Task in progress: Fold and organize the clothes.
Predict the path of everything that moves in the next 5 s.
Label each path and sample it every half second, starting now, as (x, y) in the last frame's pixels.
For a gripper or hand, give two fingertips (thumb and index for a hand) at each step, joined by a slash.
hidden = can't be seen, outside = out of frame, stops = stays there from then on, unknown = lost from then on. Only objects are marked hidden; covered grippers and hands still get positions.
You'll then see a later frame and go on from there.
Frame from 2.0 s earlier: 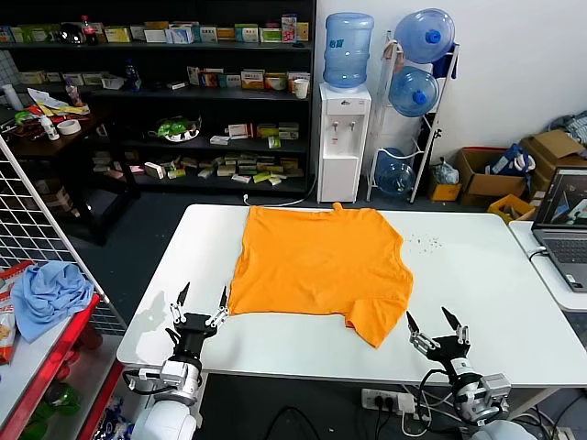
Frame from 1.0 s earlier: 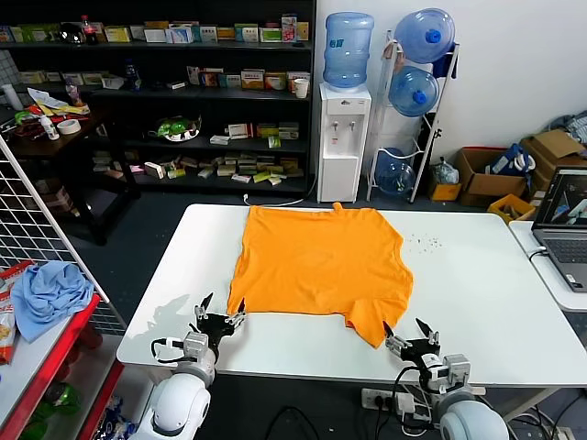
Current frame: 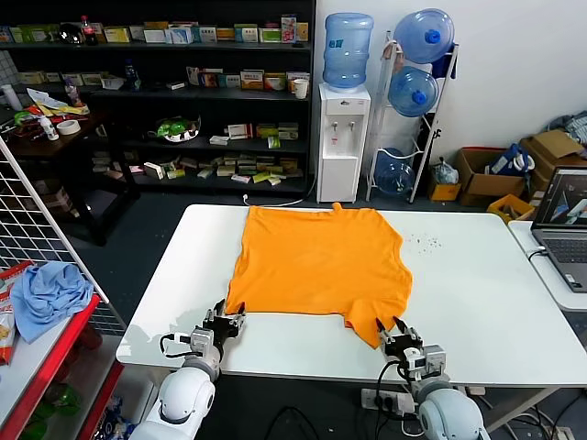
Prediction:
orange T-shirt: (323, 267) (320, 271) (320, 282) (323, 294) (325, 289) (325, 284) (325, 282) (325, 282) (325, 283) (323, 288) (326, 298)
hand on the right: outside outside (489, 145)/(493, 151) (398, 150)/(403, 156) (300, 165)/(305, 170) (88, 167)/(93, 172) outside outside outside outside outside
robot's left gripper: (222, 302)/(242, 305) (231, 308)/(234, 309) (222, 307)/(225, 308) (217, 327)/(220, 327) (227, 312)/(229, 312) (235, 297)/(237, 297) (224, 291)/(241, 295) (211, 305)/(244, 309) (215, 312)/(241, 314) (222, 315)/(229, 316) (224, 325)/(226, 326)
robot's right gripper: (395, 321)/(380, 323) (394, 327)/(391, 327) (408, 336)/(405, 337) (424, 353)/(421, 354) (424, 317)/(421, 318) (416, 296)/(413, 297) (424, 300)/(404, 304) (434, 321)/(400, 329) (426, 330)/(405, 335) (421, 336)/(419, 337) (429, 348)/(426, 349)

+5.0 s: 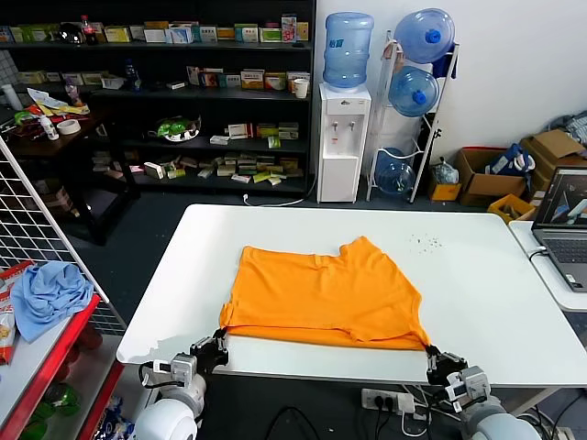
orange T-shirt: (326, 298) (327, 310) (327, 310) (327, 310) (327, 310) (325, 309) (322, 308) (318, 309) (315, 312) (315, 321) (316, 325)
robot's left gripper: (224, 325)/(226, 326) (216, 348)/(227, 350) (202, 323)/(234, 328) (216, 273)/(247, 278) (226, 252)/(255, 255) (225, 255)/(252, 259) (230, 261)/(241, 262) (230, 266)/(232, 266) (221, 267)/(223, 267) (219, 294)/(221, 294) (217, 312)/(229, 313)
robot's right gripper: (429, 348)/(426, 349) (437, 355)/(424, 359) (447, 315)/(413, 323) (432, 272)/(401, 276) (415, 253)/(387, 257) (395, 262)/(373, 265) (382, 264)/(376, 265) (381, 260)/(379, 260) (396, 269)/(394, 269) (405, 304)/(402, 305) (406, 322)/(395, 327)

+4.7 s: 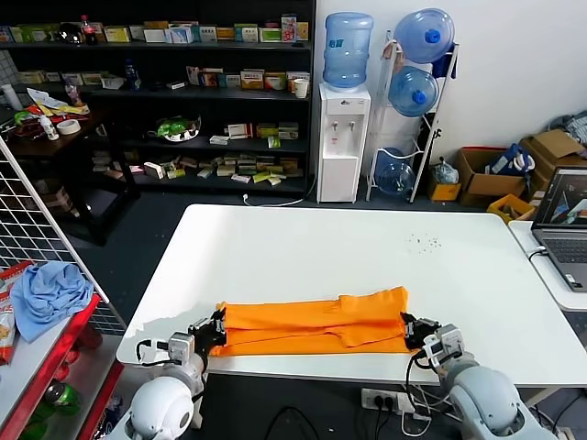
orange T-shirt: (316, 325) (316, 325) (316, 325) (315, 325) (290, 322) (254, 317) (249, 315) (266, 317) (280, 319) (287, 319) (291, 320)
robot's left gripper: (222, 308)/(224, 308) (210, 314)/(230, 316) (210, 325)/(240, 325) (221, 326)/(232, 326) (215, 322)/(218, 322) (165, 296)/(167, 296) (171, 284)/(173, 284) (241, 299)/(244, 299) (300, 302)/(302, 302) (327, 313)/(343, 317) (310, 296)/(343, 306)
robot's right gripper: (404, 317)/(401, 318) (408, 324)/(389, 332) (414, 328)/(382, 342) (412, 332)/(380, 345) (411, 332)/(378, 345) (412, 328)/(379, 341) (415, 328)/(381, 341) (429, 319)/(394, 329) (436, 315)/(400, 324) (431, 313)/(395, 321) (426, 311)/(391, 319)

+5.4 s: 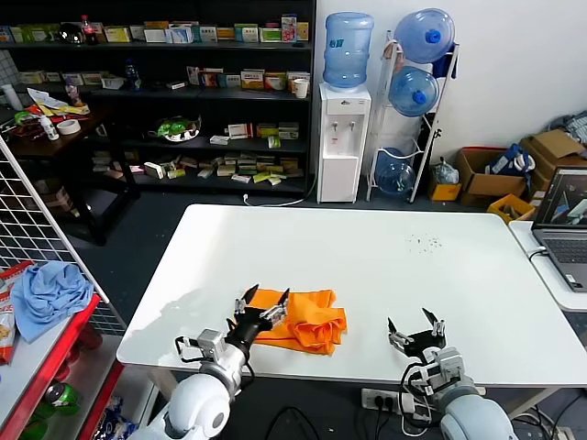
orange T-shirt: (291, 320) (291, 320) (291, 320) (289, 319) (251, 309) (160, 289) (95, 276) (105, 284) (140, 292) (175, 292) (212, 293)
robot's left gripper: (260, 286)/(292, 291) (237, 310)/(267, 311) (240, 318)/(265, 318) (253, 317)/(260, 317) (223, 309)/(226, 309) (130, 286)/(133, 286) (67, 259)/(71, 260) (76, 259)/(80, 260) (142, 282)/(146, 282) (190, 283)/(193, 284) (246, 289)/(249, 289)
robot's right gripper: (425, 311)/(390, 320) (427, 312)/(392, 321) (426, 313)/(391, 323) (425, 314)/(390, 323) (418, 311)/(383, 320) (409, 305)/(375, 315) (406, 305)/(371, 314) (406, 308)/(371, 318) (408, 310)/(374, 319) (411, 307)/(377, 317) (419, 308)/(384, 317)

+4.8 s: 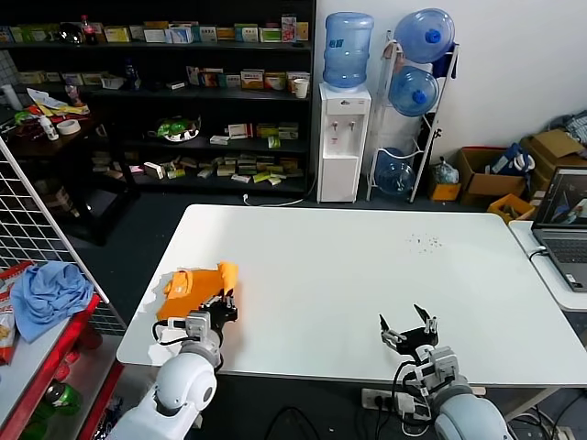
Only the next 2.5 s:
orange T-shirt: (195, 291) (236, 296) (276, 301) (294, 303) (296, 303) (299, 304)
robot's left gripper: (221, 285)/(224, 285) (281, 299)/(285, 299) (320, 303)/(324, 303) (339, 296)/(363, 298) (313, 273)/(348, 275) (213, 275)/(250, 280)
robot's right gripper: (416, 308)/(381, 317) (423, 309)/(387, 318) (431, 311)/(395, 319) (430, 308)/(394, 316) (431, 301)/(395, 309) (432, 287)/(395, 293)

